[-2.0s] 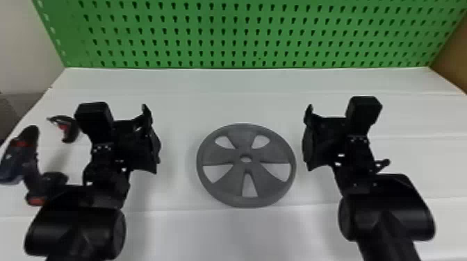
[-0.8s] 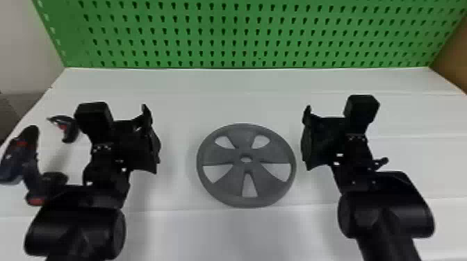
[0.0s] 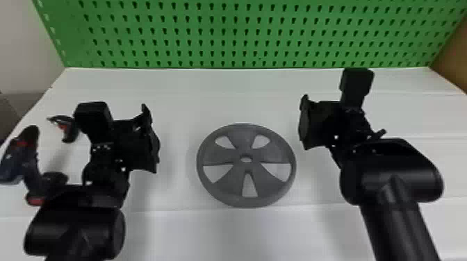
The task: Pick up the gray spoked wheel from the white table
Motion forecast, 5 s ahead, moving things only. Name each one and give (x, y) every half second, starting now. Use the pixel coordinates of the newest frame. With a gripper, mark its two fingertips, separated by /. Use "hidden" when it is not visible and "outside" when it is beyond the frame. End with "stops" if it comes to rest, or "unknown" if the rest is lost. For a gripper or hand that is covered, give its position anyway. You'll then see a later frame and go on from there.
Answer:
robot's right gripper: (308, 98)/(345, 100) (312, 90)/(350, 91) (315, 99)/(352, 99) (317, 113)/(353, 113) (315, 118)/(351, 118) (308, 139)/(341, 142) (308, 145)/(341, 147) (309, 149)/(342, 150) (313, 154)/(346, 155) (311, 157)/(344, 156) (307, 163)/(339, 160)

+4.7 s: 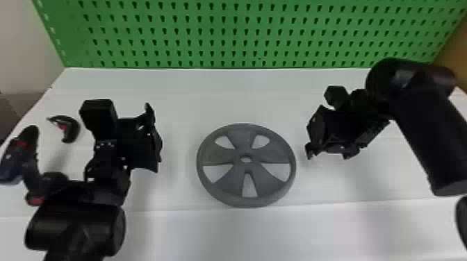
robot's right gripper: (309, 158)/(342, 157) (304, 165)/(335, 161) (294, 172)/(323, 162) (286, 182)/(313, 169) (288, 182)/(316, 170) (288, 183)/(317, 172) (288, 187)/(318, 181) (288, 179)/(319, 178) (280, 172)/(314, 174) (272, 164)/(306, 171) (270, 164)/(304, 170)

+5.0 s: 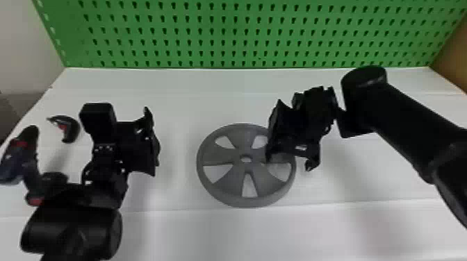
gray spoked wheel: (247, 165) (247, 165) (247, 165) (247, 165) (247, 165) (247, 165) (247, 165) (247, 165) (248, 163) (248, 161) (249, 152)
robot's right gripper: (270, 164)/(304, 170) (272, 162)/(307, 170) (274, 162)/(308, 172) (273, 165)/(304, 173) (273, 170)/(304, 178) (275, 169)/(305, 176) (281, 172)/(299, 177) (287, 174)/(298, 176) (292, 175)/(295, 175) (291, 174)/(295, 175) (294, 165)/(298, 166)

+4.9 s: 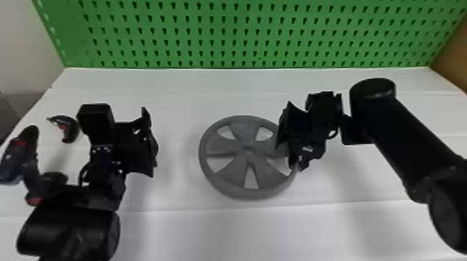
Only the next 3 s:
gray spoked wheel: (249, 156) (251, 137) (254, 118) (252, 99) (250, 97) (253, 89) (254, 90)
robot's left gripper: (103, 112)/(146, 111) (103, 112)/(145, 111) (102, 112)/(145, 111) (100, 112)/(144, 110) (94, 109)/(138, 107) (90, 106)/(135, 104) (90, 106)/(135, 104)
robot's right gripper: (293, 169)/(296, 170) (296, 157)/(299, 157) (301, 134)/(305, 135) (294, 117)/(297, 118) (291, 110)/(294, 111) (297, 96)/(300, 96) (300, 92)/(304, 92)

